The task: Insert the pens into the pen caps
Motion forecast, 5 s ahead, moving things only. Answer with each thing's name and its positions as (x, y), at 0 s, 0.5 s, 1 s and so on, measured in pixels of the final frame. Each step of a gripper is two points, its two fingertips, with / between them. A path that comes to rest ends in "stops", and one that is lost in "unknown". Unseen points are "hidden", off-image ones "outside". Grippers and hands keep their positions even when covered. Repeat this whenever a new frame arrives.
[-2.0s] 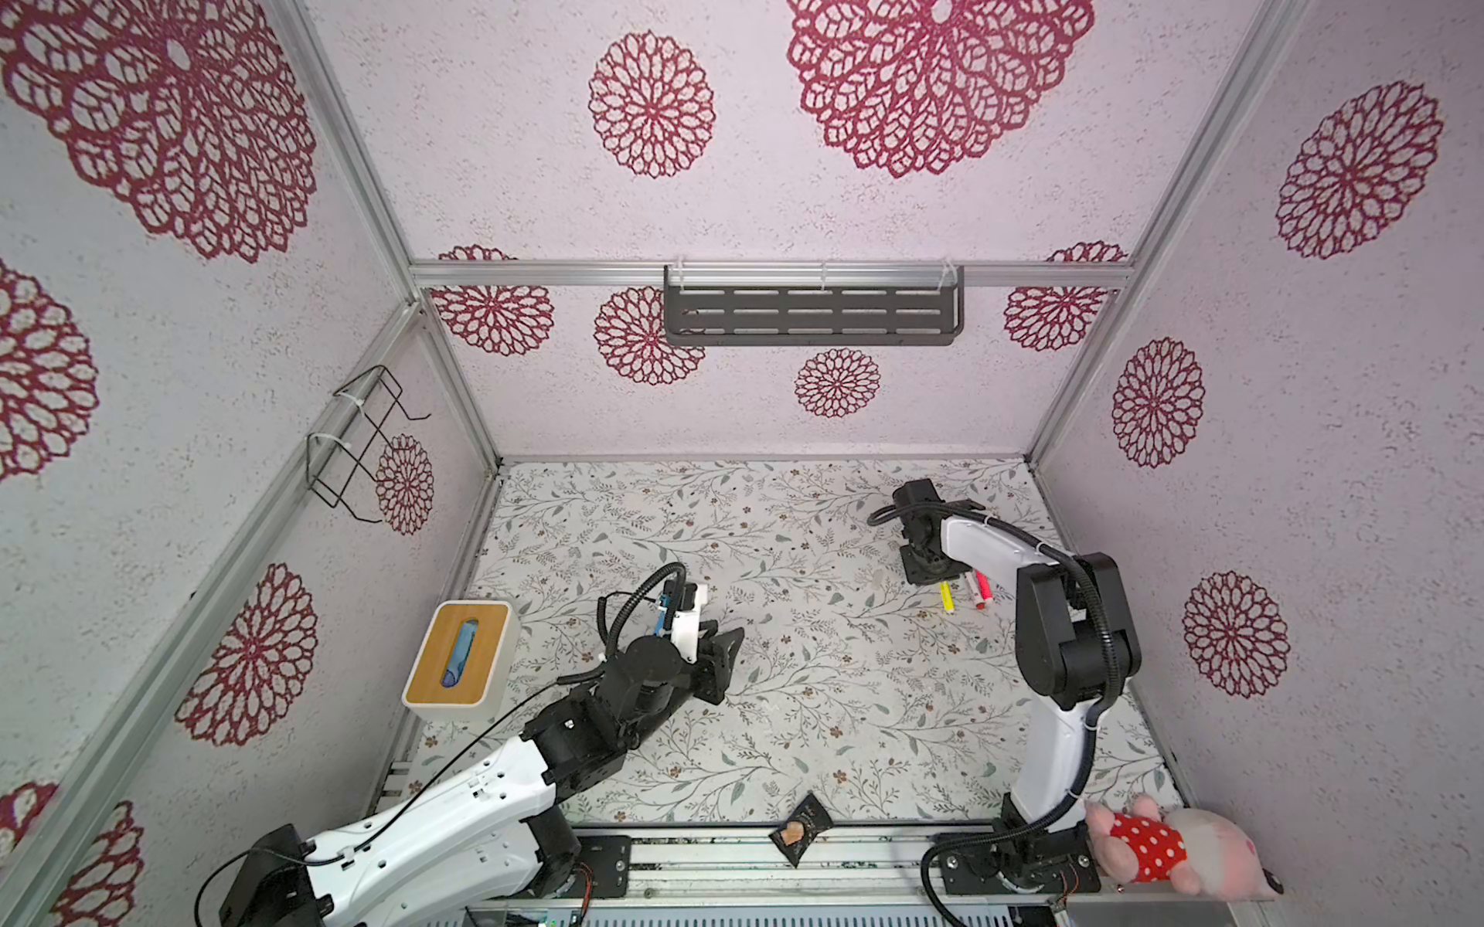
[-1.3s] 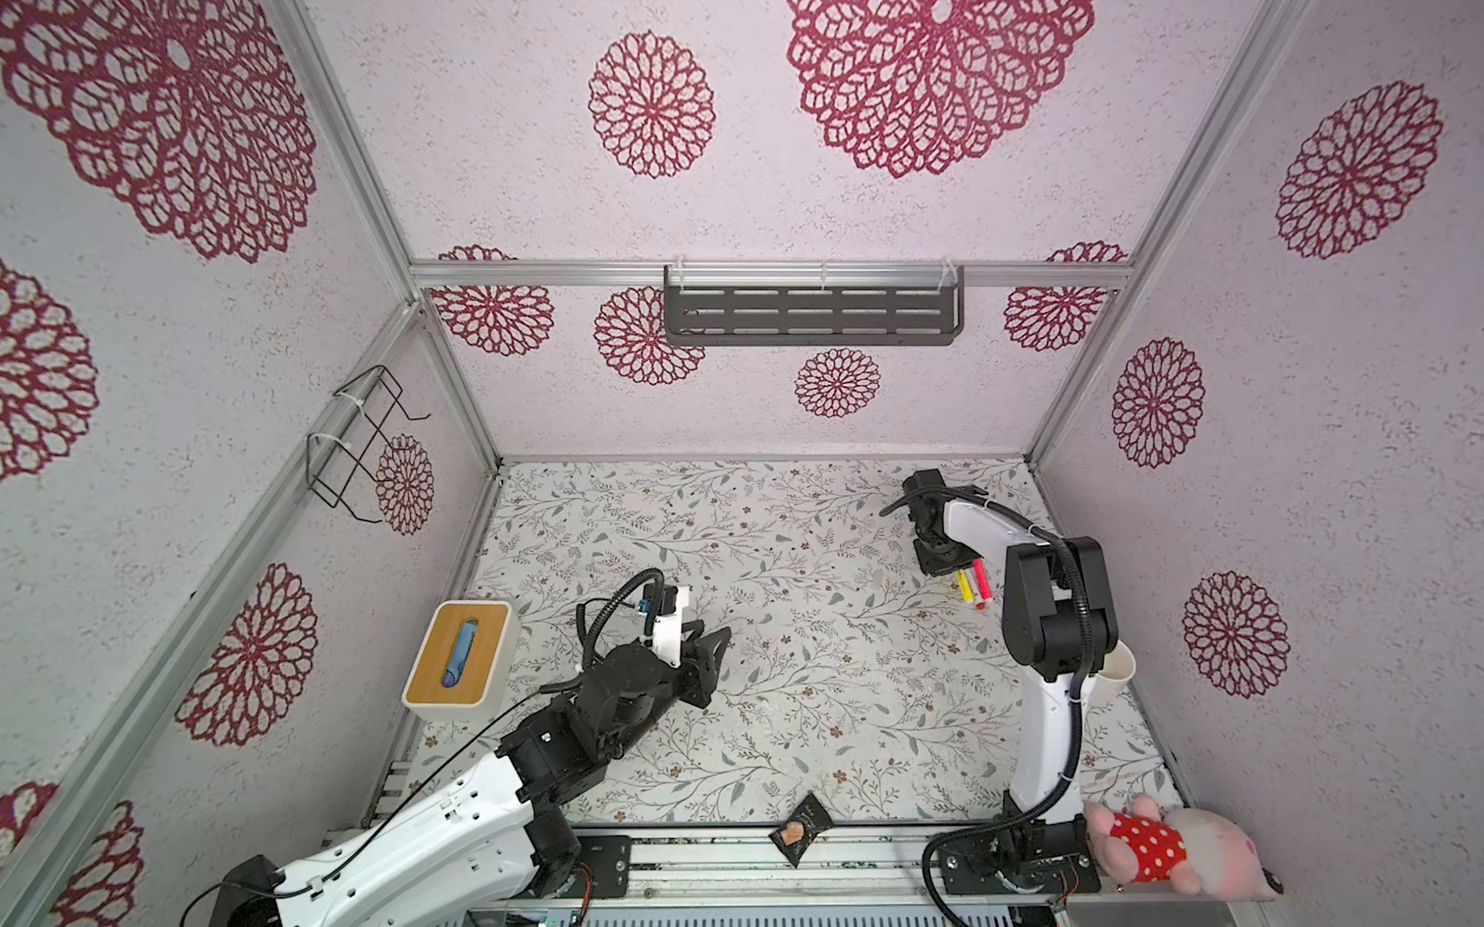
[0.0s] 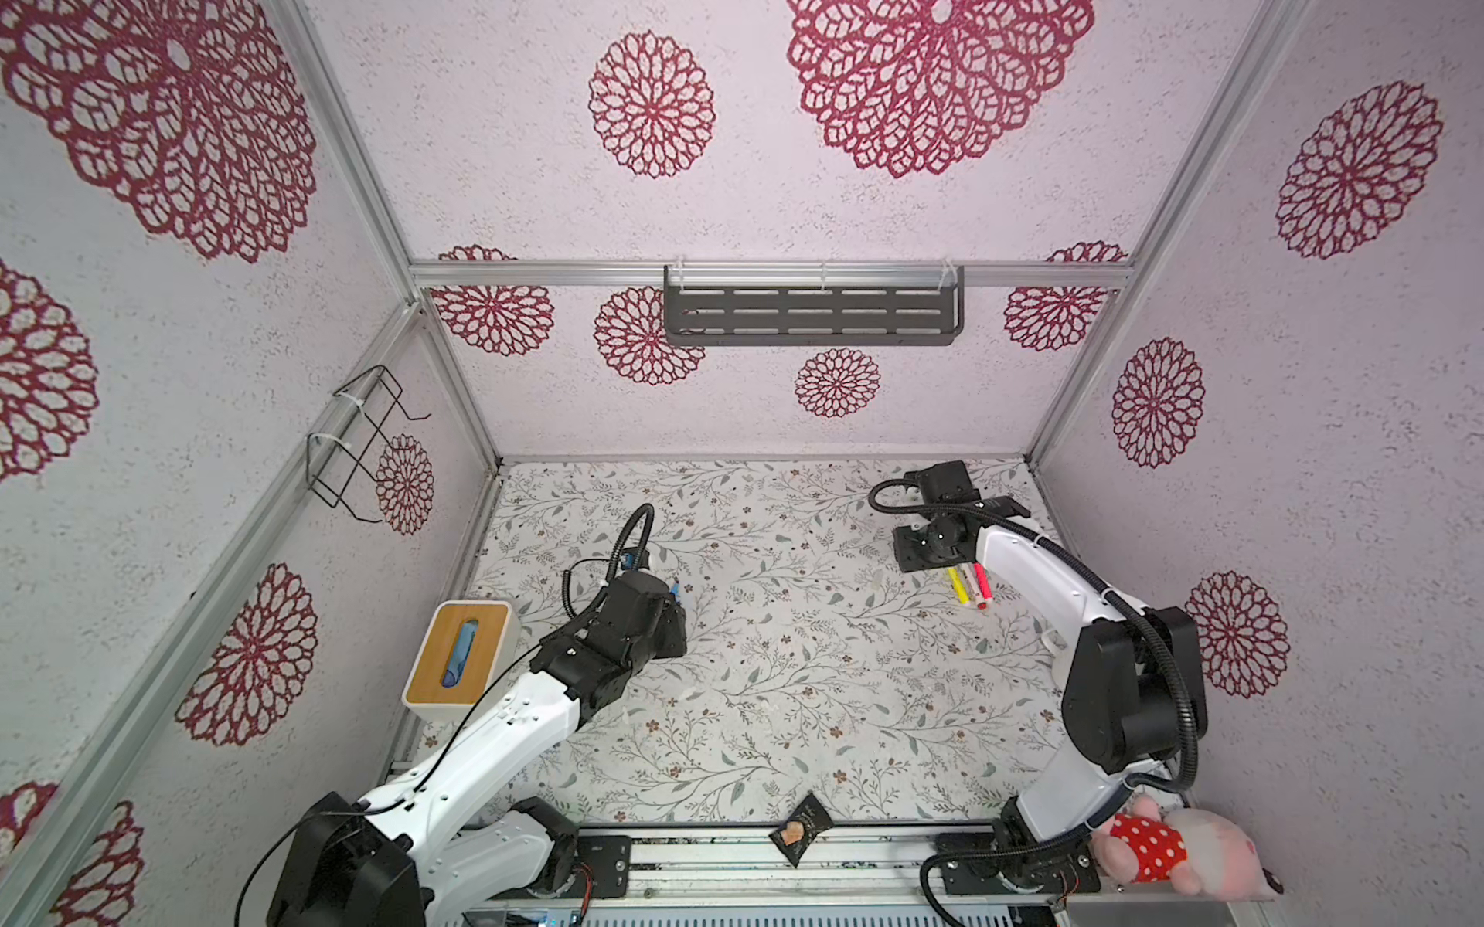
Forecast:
blue highlighter pen: (665, 612) hidden hidden hidden hidden hidden (691, 596) (703, 590) (728, 587) (758, 590) (776, 597)
robot's left gripper: (656, 618)/(682, 614) (653, 624)/(676, 621) (650, 621)/(670, 617) (655, 624)/(673, 621) (654, 627)/(672, 624) (660, 631)/(672, 629) (672, 634)/(680, 633) (692, 616)/(701, 615) (720, 615)/(727, 616) (750, 619)/(757, 621) (769, 627)/(776, 629)
robot's right gripper: (899, 552)/(921, 550) (879, 578)/(900, 577) (877, 602)/(899, 601) (875, 605)/(896, 605) (876, 607)/(897, 607) (877, 603)/(899, 603) (876, 609)/(898, 610) (864, 618)/(884, 620) (840, 614)/(857, 615) (800, 613)/(815, 612) (782, 597)/(796, 596)

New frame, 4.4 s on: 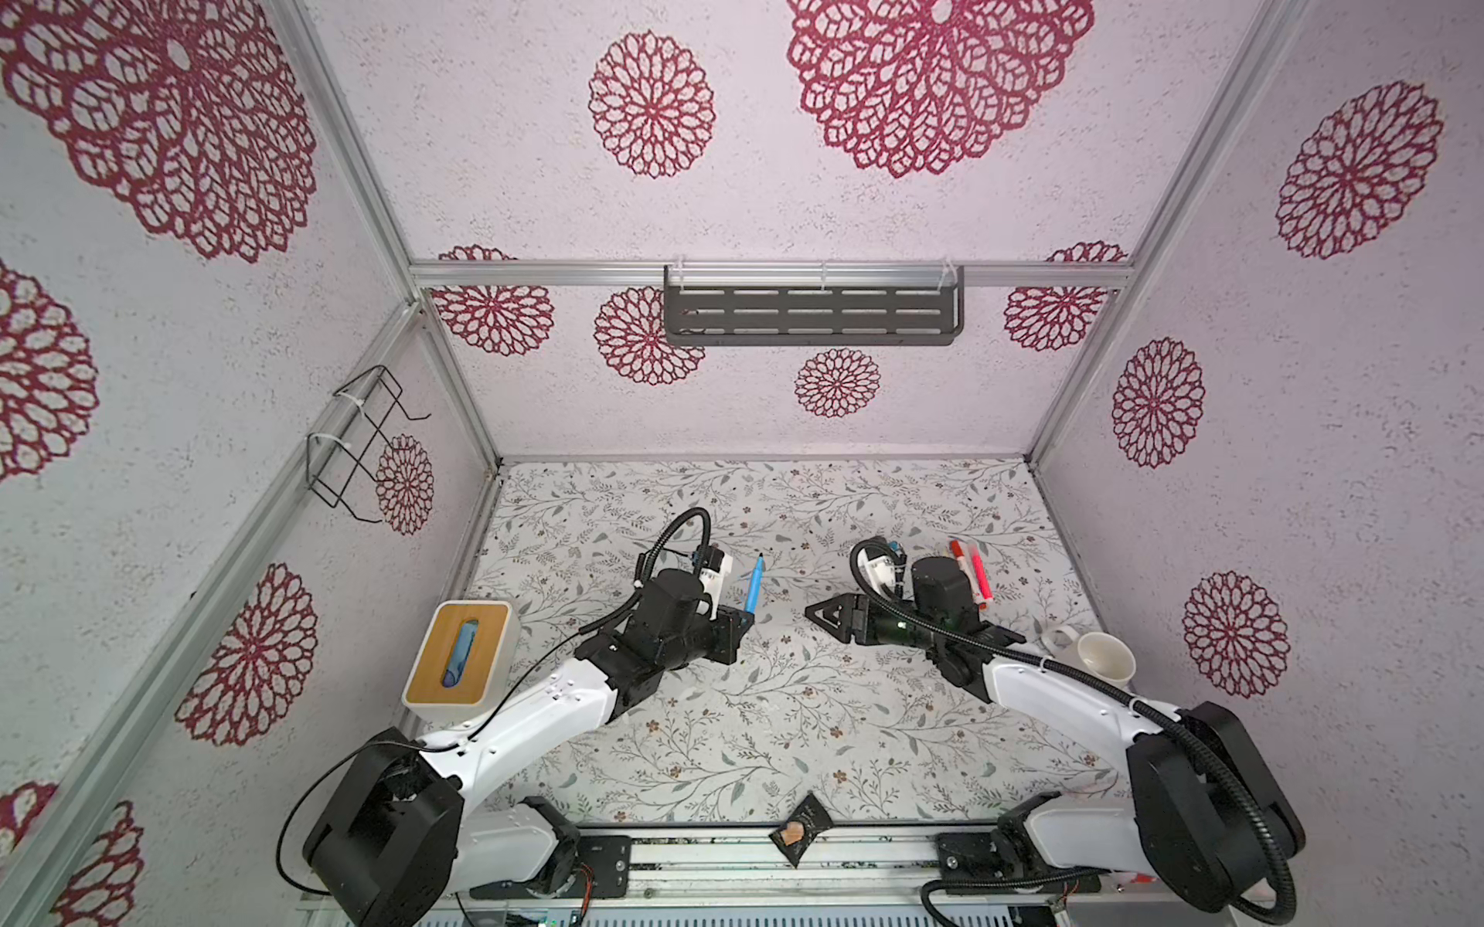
blue highlighter pen: (754, 589) (774, 596) (784, 603) (784, 606) (784, 607) (782, 613) (761, 616) (744, 616) stops
robot's left gripper: (745, 619)/(752, 620) (766, 625)/(773, 628) (776, 631)/(783, 634) (776, 634)/(795, 642) (783, 637)/(794, 641) (786, 637)/(793, 640) (767, 646)/(774, 649) (754, 646)/(761, 649) (752, 647)/(759, 649) (748, 639)/(755, 641) (742, 640)/(750, 643)
robot's right gripper: (807, 610)/(822, 610) (784, 600)/(798, 599) (771, 595)/(782, 594) (770, 596)/(773, 596) (768, 599)/(771, 599) (761, 602)/(772, 600) (824, 613)/(856, 612) (861, 623)/(904, 643) (872, 636)/(925, 651) (901, 616)/(952, 638) (875, 569)/(913, 584)

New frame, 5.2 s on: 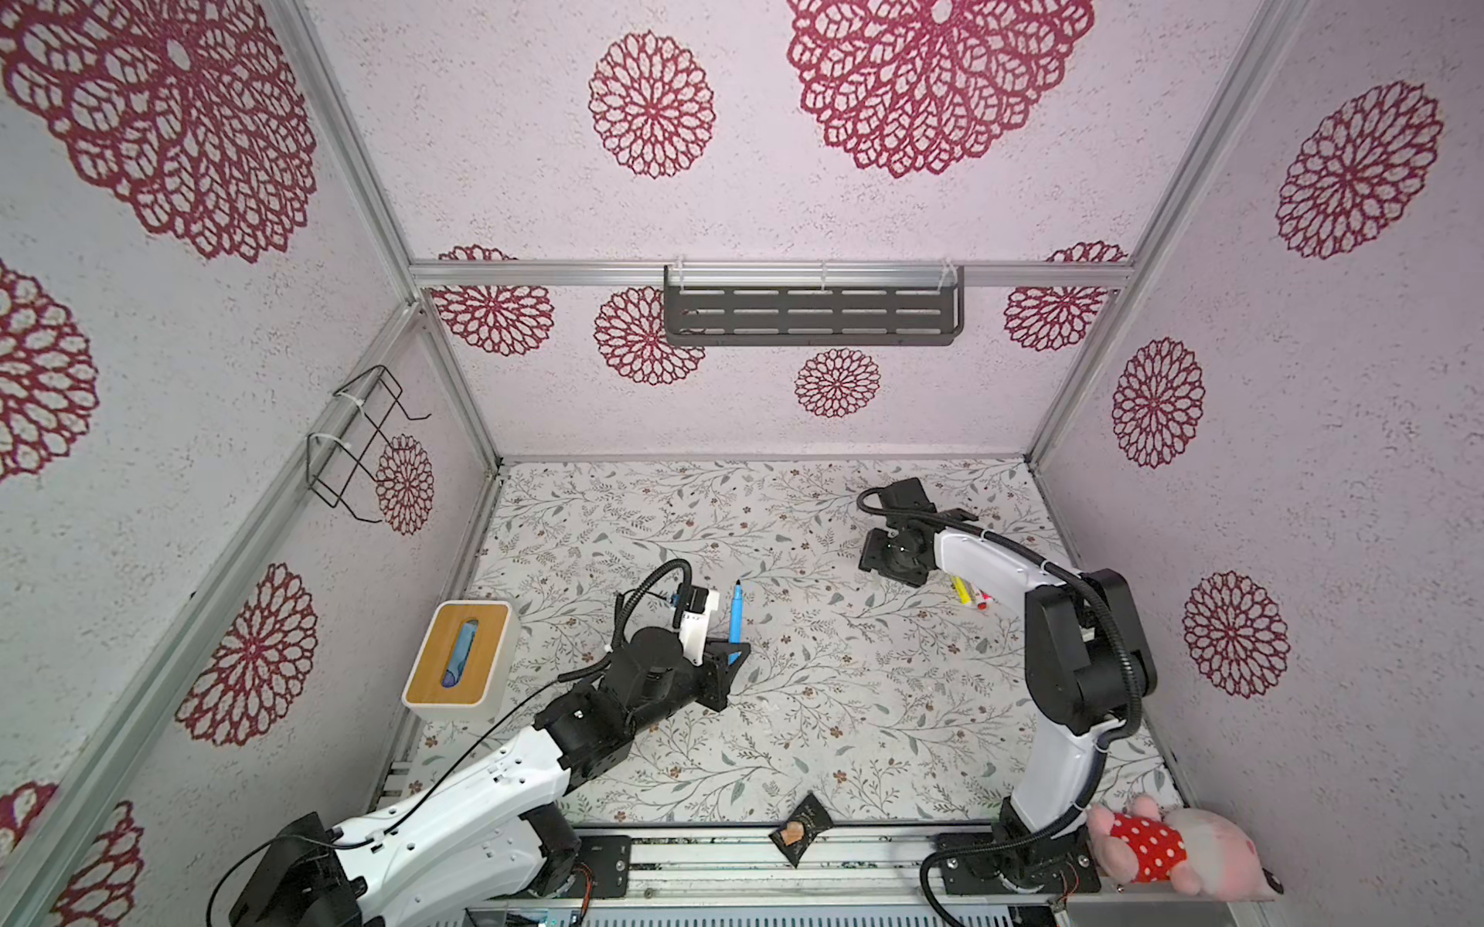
blue highlighter pen: (735, 621) (733, 637) (740, 640) (740, 640) (740, 640) (745, 642) (756, 643) (772, 637) (784, 635) stops
clear pen cap: (879, 591) (879, 591) (879, 591) hidden hidden hidden hidden hidden (805, 549) (799, 559) (794, 565)
robot's left gripper: (740, 646)/(748, 649) (737, 665)/(745, 669) (742, 666)/(749, 670) (742, 666)/(750, 669) (742, 666)/(750, 669) (745, 669)/(753, 673) (760, 673)/(767, 677) (778, 668)/(784, 671) (789, 663)/(796, 667) stops
robot's right gripper: (868, 557)/(898, 568) (867, 560)/(892, 569) (868, 567)/(889, 574) (869, 570)/(886, 575) (873, 573)/(881, 574) (855, 587)/(861, 588) (836, 570)/(843, 571) (827, 549)/(833, 550) (809, 545)/(813, 545) (800, 556)/(804, 555) (795, 562)/(798, 561)

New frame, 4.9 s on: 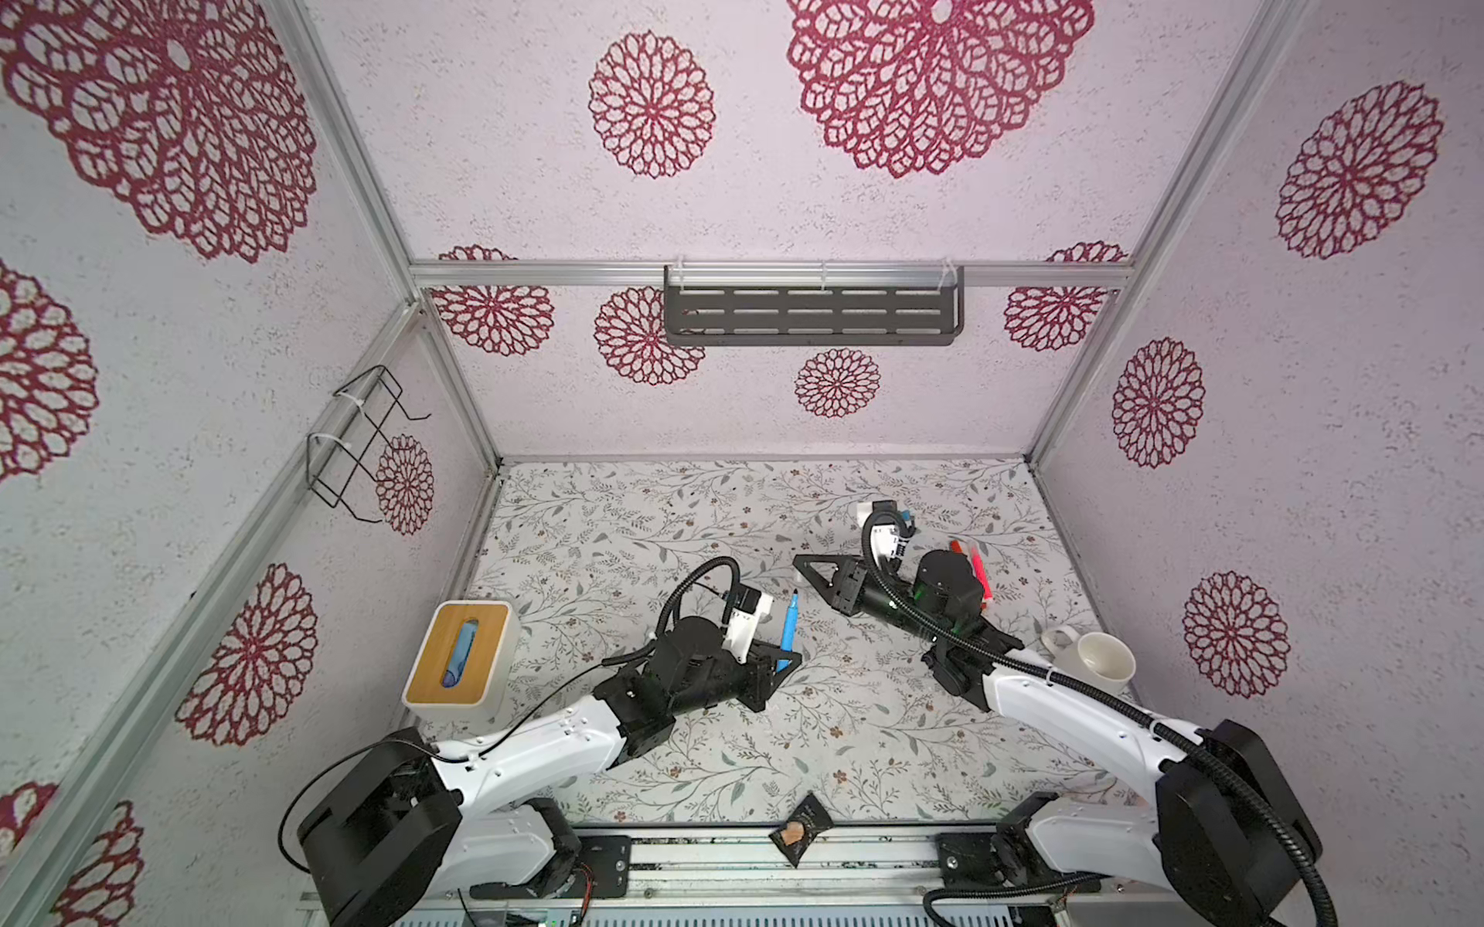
blue highlighter pen: (788, 630) (786, 630) (784, 628) (782, 626) (778, 621) (774, 614) (768, 607) (763, 612) (768, 625) stops
clear pen cap: (795, 563) (791, 570) (787, 576) (784, 577) (781, 575) (777, 572) (770, 565) (765, 572) (773, 586) stops
robot's left gripper: (793, 656)/(800, 660) (790, 654)/(797, 658) (787, 652)/(794, 656) (788, 648)/(795, 652) (788, 643)/(794, 648) (785, 634)/(791, 638) (779, 628)/(785, 633) (773, 634)/(779, 639) (775, 645)/(782, 650) stops
robot's right gripper: (796, 560)/(800, 559) (790, 567)/(793, 566) (786, 575)/(789, 574) (785, 575)/(788, 573) (784, 576)/(786, 572) (775, 593)/(778, 587) (785, 602)/(792, 586) (797, 561)/(818, 545) (773, 554)/(796, 544) (763, 564)/(778, 556) (758, 566)/(768, 561)

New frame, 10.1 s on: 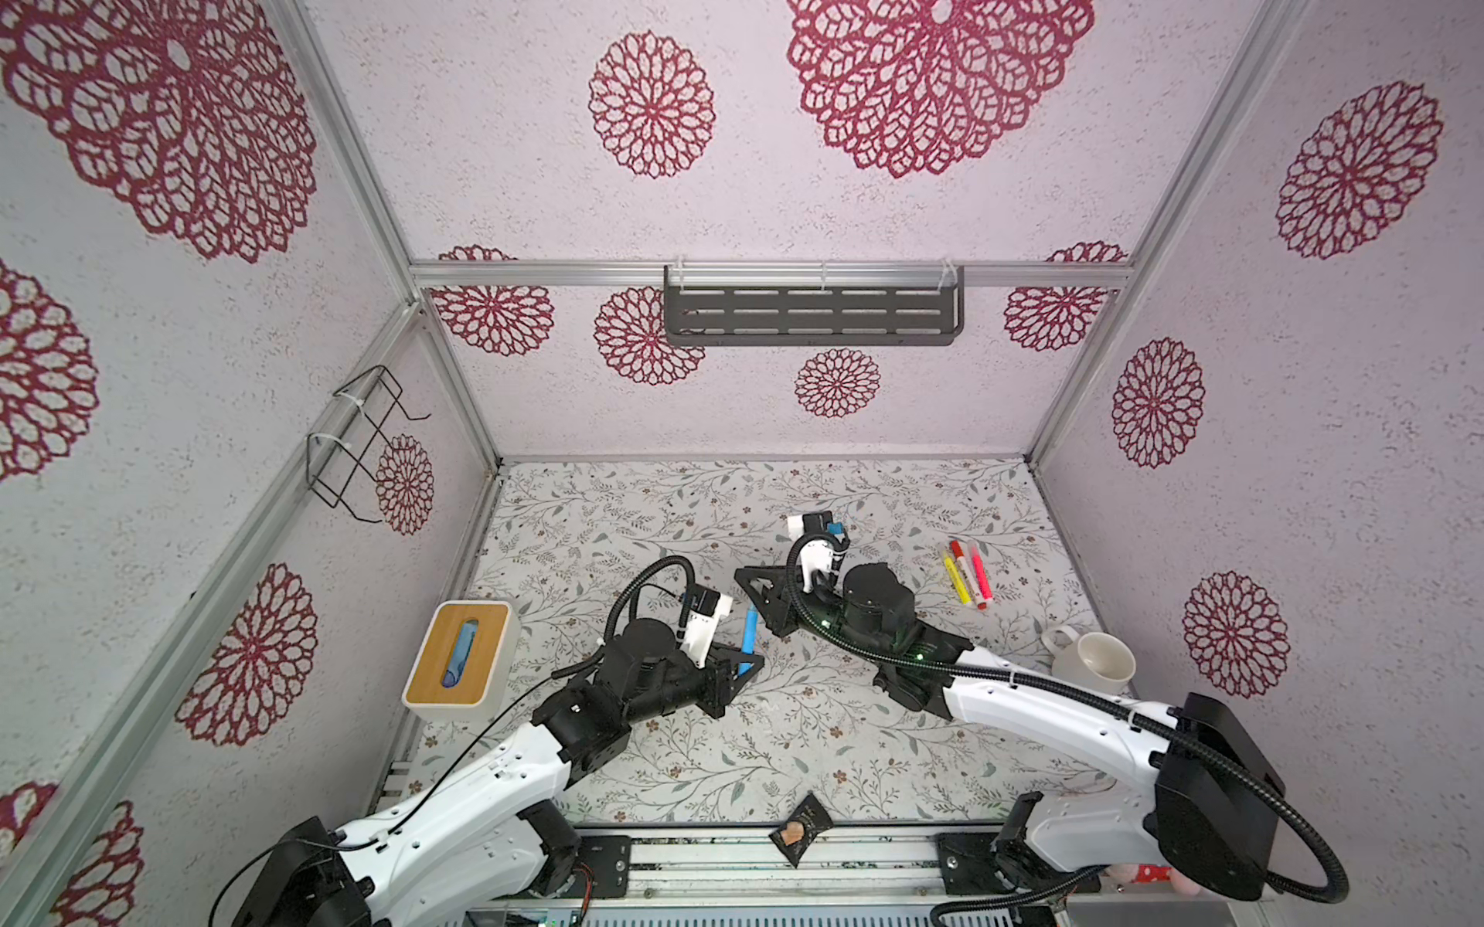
blue highlighter pen: (749, 635) (730, 635) (722, 634) (700, 610) (717, 615) (733, 620) (739, 621) (744, 619) (806, 595) (873, 580) (897, 591)
clear pen cap: (754, 596) (732, 596) (724, 595) (700, 573) (717, 577) (733, 581) (739, 582) (744, 579) (781, 563) hidden hidden
robot's left gripper: (753, 653)/(759, 657) (736, 653)/(742, 656) (731, 657)/(738, 660) (709, 622)/(716, 624) (727, 629)/(734, 632) (746, 634)/(753, 638) (751, 635)/(758, 640) (745, 629)/(765, 640) (735, 626)/(758, 637) (723, 625)/(746, 635) (715, 626)/(738, 635)
robot's right gripper: (736, 575)/(741, 574) (716, 578)/(721, 577) (711, 580)/(717, 578) (692, 622)/(714, 608) (717, 623)/(739, 608) (732, 607)/(750, 595) (729, 608)/(740, 601) (735, 603)/(741, 600) (806, 571)/(812, 569) (871, 552)/(878, 551) (895, 573)/(903, 572)

